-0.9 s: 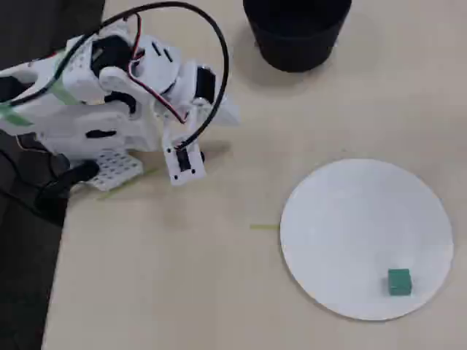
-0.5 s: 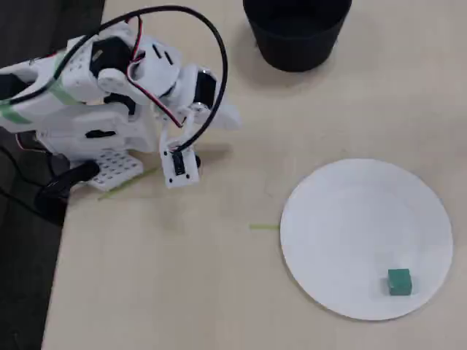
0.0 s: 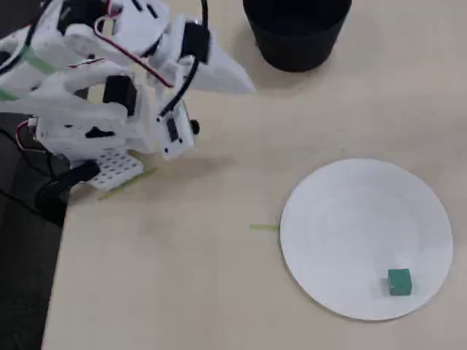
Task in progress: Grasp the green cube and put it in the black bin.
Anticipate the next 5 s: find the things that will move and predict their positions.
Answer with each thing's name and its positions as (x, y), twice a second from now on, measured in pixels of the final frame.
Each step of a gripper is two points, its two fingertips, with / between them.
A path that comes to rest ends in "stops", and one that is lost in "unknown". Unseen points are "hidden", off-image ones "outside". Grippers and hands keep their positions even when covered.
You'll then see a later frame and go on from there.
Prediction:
green cube: (399, 282) (399, 282) (399, 282) (399, 282) (399, 282) (400, 281) (400, 281) (401, 285) (405, 249) (409, 201) (354, 84)
white plate: (366, 239) (366, 239) (366, 239) (366, 239) (366, 239) (366, 239) (366, 239) (371, 243) (368, 238) (362, 230) (361, 229)
white robot gripper: (255, 89)/(252, 93) (304, 152)/(298, 157) (341, 187)/(332, 205) (378, 223)/(366, 254) (402, 247)/(387, 283) (408, 254)/(389, 285) (414, 262)/(390, 286) (415, 277)/(393, 291) (419, 242)/(397, 256) (424, 193)/(401, 210) (368, 76)/(345, 92)

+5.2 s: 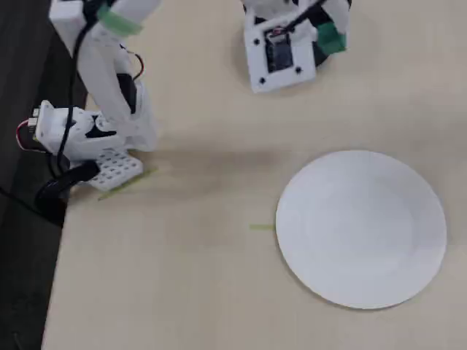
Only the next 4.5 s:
green cube: (331, 39) hidden hidden hidden (281, 42) stops
white robot gripper: (344, 31)/(322, 47) outside outside outside (261, 101)/(258, 106) (248, 128)/(246, 132) stops

